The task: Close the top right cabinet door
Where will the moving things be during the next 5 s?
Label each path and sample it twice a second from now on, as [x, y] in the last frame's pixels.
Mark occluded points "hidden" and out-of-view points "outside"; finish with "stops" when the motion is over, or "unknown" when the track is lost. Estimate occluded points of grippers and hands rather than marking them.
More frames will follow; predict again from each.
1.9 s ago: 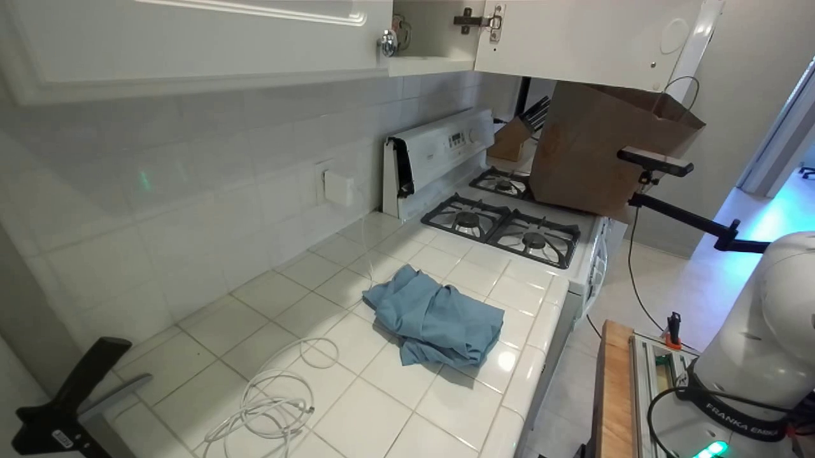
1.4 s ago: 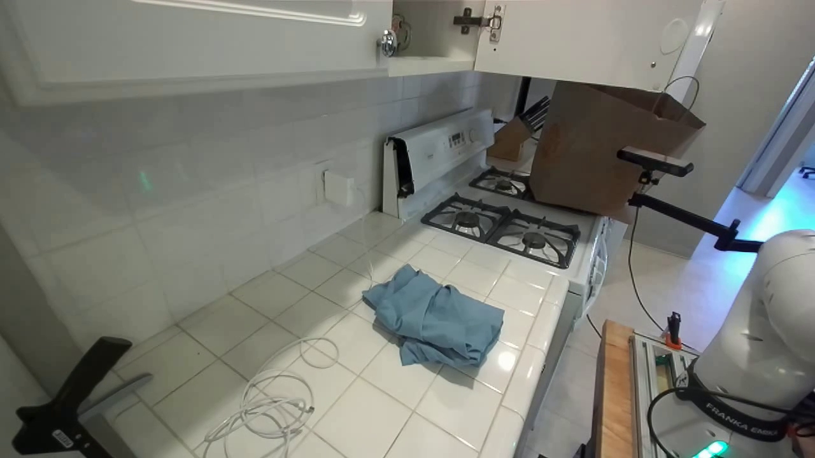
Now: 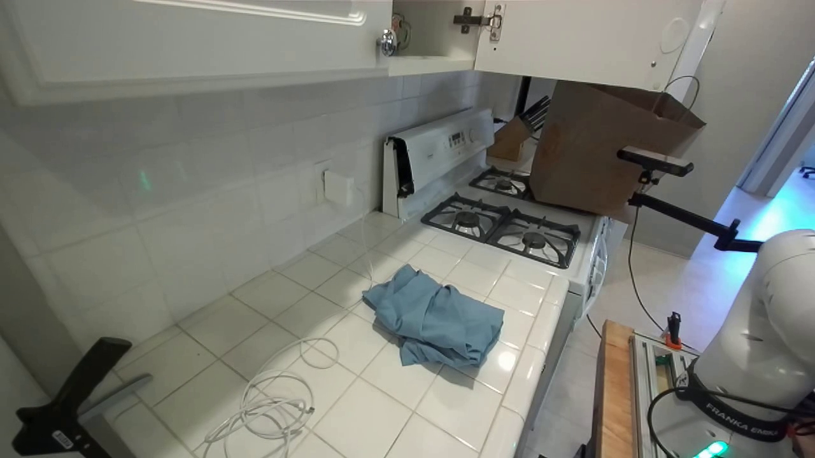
white cabinet door: [588, 38] [588, 38] [592, 39] [596, 40] [595, 42] [588, 43] [578, 43] [557, 43] [533, 42] [510, 40] [487, 38]

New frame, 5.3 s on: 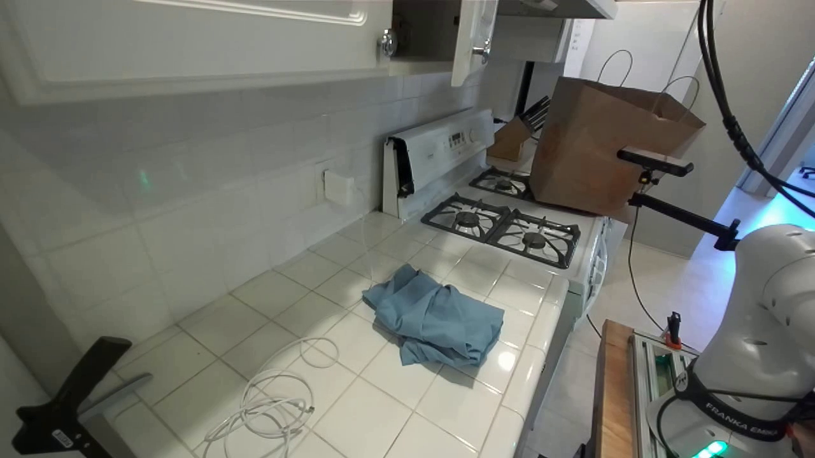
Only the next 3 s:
white cabinet door: [475, 37] [447, 34] stops

